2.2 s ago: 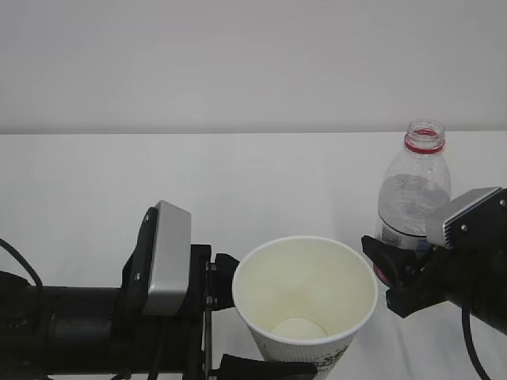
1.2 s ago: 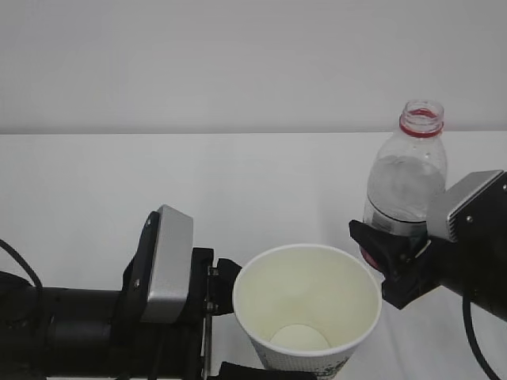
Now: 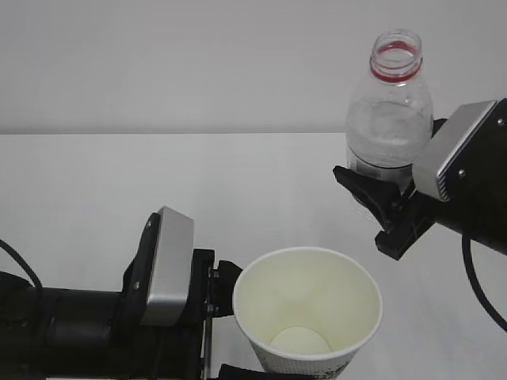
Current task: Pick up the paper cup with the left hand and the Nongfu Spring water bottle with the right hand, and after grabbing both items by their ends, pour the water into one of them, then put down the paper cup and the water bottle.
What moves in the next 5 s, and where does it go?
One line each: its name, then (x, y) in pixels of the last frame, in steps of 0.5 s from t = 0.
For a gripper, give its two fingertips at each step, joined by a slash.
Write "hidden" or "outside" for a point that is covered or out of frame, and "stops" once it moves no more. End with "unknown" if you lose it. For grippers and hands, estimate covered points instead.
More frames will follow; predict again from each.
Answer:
white paper cup: (306, 320) (300, 298) (295, 276) (292, 265) (288, 258) (286, 253) (287, 254) (290, 261) (290, 263) (291, 267) (294, 272)
clear water bottle with red label: (388, 132) (386, 134) (384, 135) (381, 136) (377, 138) (374, 138) (373, 140) (375, 147) (373, 146) (373, 140) (375, 138)
robot's left gripper: (298, 311)/(309, 378) (298, 310)/(309, 377) (286, 270)/(306, 325) (285, 268)/(304, 324) (281, 259)/(302, 311) (277, 252)/(299, 300) (278, 253)/(299, 301) (282, 260)/(301, 310) (280, 261)/(300, 311) (282, 265)/(301, 316) (285, 270)/(303, 323)
robot's right gripper: (340, 171)/(370, 135) (339, 175)/(366, 133) (349, 165)/(377, 122) (352, 164)/(377, 121) (352, 163)/(376, 118) (352, 154)/(374, 108) (353, 154)/(373, 108) (355, 154)/(371, 107) (355, 145)/(370, 98) (360, 137)/(376, 89) (365, 132)/(380, 85)

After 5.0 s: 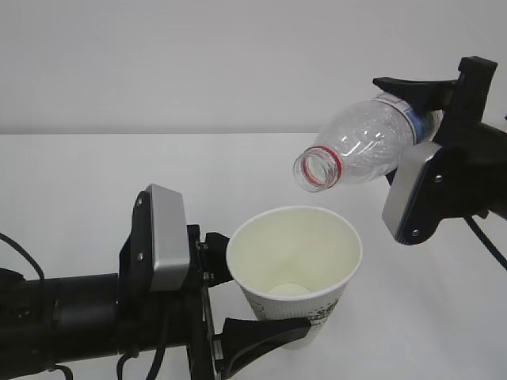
robot's right gripper: (365, 132)/(380, 85) (365, 131)/(380, 84) (366, 131)/(380, 84) (366, 131)/(379, 84) (366, 131)/(379, 84) (367, 130)/(379, 83) (367, 130)/(378, 84) (367, 130)/(378, 84) (367, 126)/(379, 80) (368, 121)/(381, 74) (371, 119)/(385, 72)

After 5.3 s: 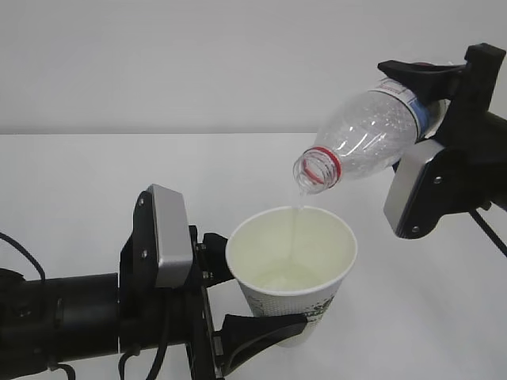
robot's right gripper: (371, 116)/(386, 69) (372, 114)/(387, 67) (373, 113)/(388, 66) (374, 111)/(389, 64) (375, 110)/(390, 63) stops

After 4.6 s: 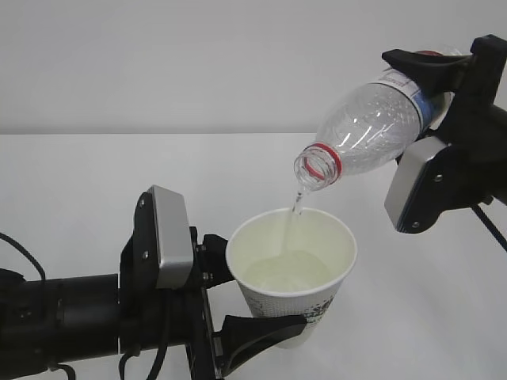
robot's left gripper: (281, 270)/(300, 320) (281, 271)/(299, 321) (281, 271)/(299, 321) (281, 271)/(299, 321) (281, 271)/(299, 321) (281, 271)/(299, 321) (280, 269)/(299, 318) (279, 267)/(298, 316) (277, 263)/(297, 311) stops

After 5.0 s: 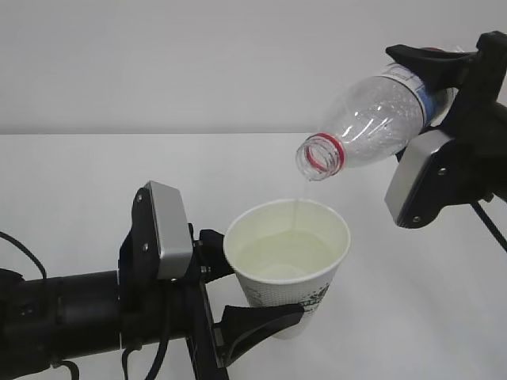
clear water bottle with red label: (383, 112) (391, 109) (406, 110) (420, 92) (431, 80) (437, 81) (447, 84) (456, 94) (467, 101) (469, 105) (451, 114)
robot's right gripper: (377, 103)/(395, 55) (378, 104)/(401, 55) (379, 117)/(410, 71) (390, 108)/(429, 68) (388, 109)/(429, 74) (385, 110)/(427, 80) (397, 108)/(441, 86) (408, 130)/(451, 114) (422, 128)/(466, 118) (423, 128)/(467, 120) (403, 138)/(444, 130)

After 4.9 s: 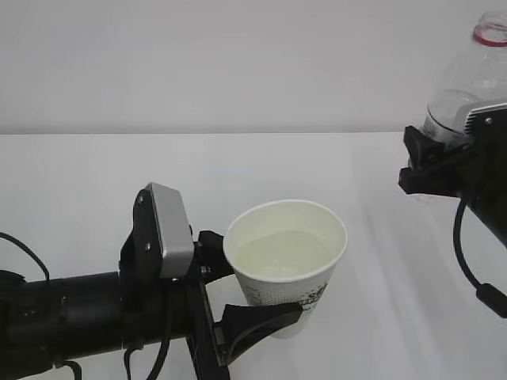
clear water bottle with red label: (459, 112) (426, 122) (403, 135) (390, 139) (388, 138) (389, 139) (389, 140) (391, 141) stops
robot's right gripper: (409, 138)/(450, 130) (385, 144)/(423, 136) (368, 155)/(402, 149) (361, 160)/(394, 154) (362, 154)/(395, 149) (360, 157)/(394, 152) (357, 153)/(399, 149) (364, 154)/(408, 150) (372, 160)/(417, 156) (383, 174)/(430, 168) (411, 162)/(462, 155)

